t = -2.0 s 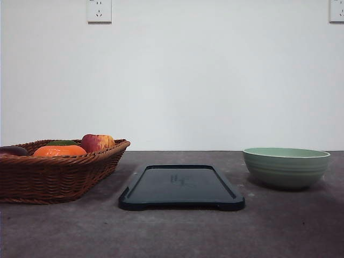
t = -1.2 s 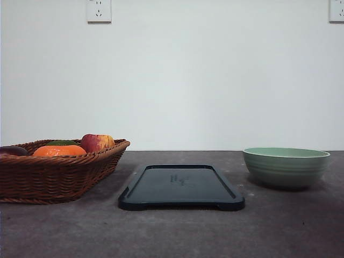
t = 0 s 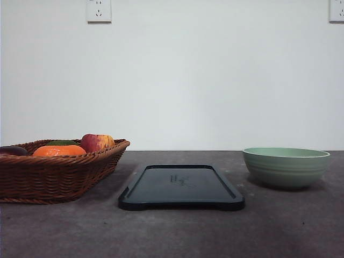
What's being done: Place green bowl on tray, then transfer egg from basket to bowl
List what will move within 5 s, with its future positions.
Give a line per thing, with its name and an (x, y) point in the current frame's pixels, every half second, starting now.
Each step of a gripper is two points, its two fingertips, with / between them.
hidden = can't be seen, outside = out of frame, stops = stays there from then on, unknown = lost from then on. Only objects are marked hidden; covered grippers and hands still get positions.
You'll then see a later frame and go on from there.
green bowl: (286, 168) (286, 168) (286, 168) (286, 168) (286, 168) (286, 168) (289, 167) (282, 145) (208, 103) (183, 127) (178, 152)
robot's right gripper: outside outside (337, 92)/outside (330, 77)/outside (308, 105)/(333, 110) (306, 149)/(327, 152) (322, 166)/(322, 166) (311, 141)/(311, 141) (231, 92)/(231, 92) (206, 125)/(206, 125) (201, 149)/(201, 149)

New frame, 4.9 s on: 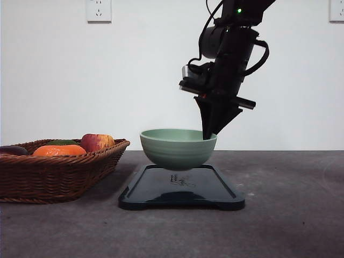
green bowl: (178, 149) (176, 162) stops
robot's left gripper: outside outside outside outside outside outside outside/(13, 68) (33, 102)/(55, 99) (47, 143)/(68, 143) (47, 157)/(67, 158) (45, 164)/(65, 166)
robot's right gripper: (202, 144)/(202, 144) (199, 154)/(200, 155) (193, 146)/(205, 148) (188, 89)/(199, 92) (207, 78)/(218, 81) (261, 109)/(274, 112) (290, 112)/(304, 114) stops

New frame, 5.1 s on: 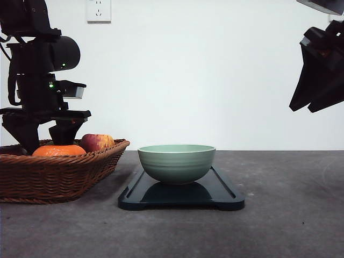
brown egg: hidden hidden hidden hidden (53, 109) (112, 80) (161, 88) (171, 136) hidden hidden hidden
robot's left gripper: (44, 164)/(64, 166) (43, 165)/(63, 167) (41, 173)/(61, 175) (45, 173)/(57, 175) (48, 137)/(60, 138) (124, 81)/(135, 75) (170, 89)/(181, 85) (177, 141)/(189, 139) (182, 171)/(195, 170) (177, 173)/(197, 172) (166, 128)/(184, 126)

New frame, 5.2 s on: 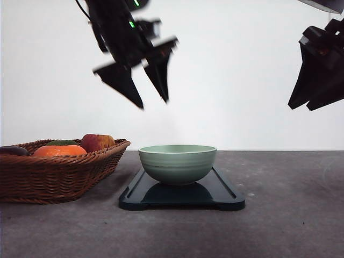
robot's left gripper: (152, 110)/(169, 105) (115, 86)/(132, 79) (37, 100)/(57, 93) (8, 112)/(29, 106) (16, 112)/(16, 112) (10, 93)/(10, 93) outside outside stops
robot's right gripper: (287, 108)/(301, 110) (287, 108)/(301, 110) (287, 108)/(301, 110) (290, 113)/(303, 115) (295, 117)/(296, 117) (295, 116)/(296, 117) (295, 116)/(296, 117) (295, 116)/(296, 117) (295, 116)/(296, 117) (324, 88)/(325, 88) outside

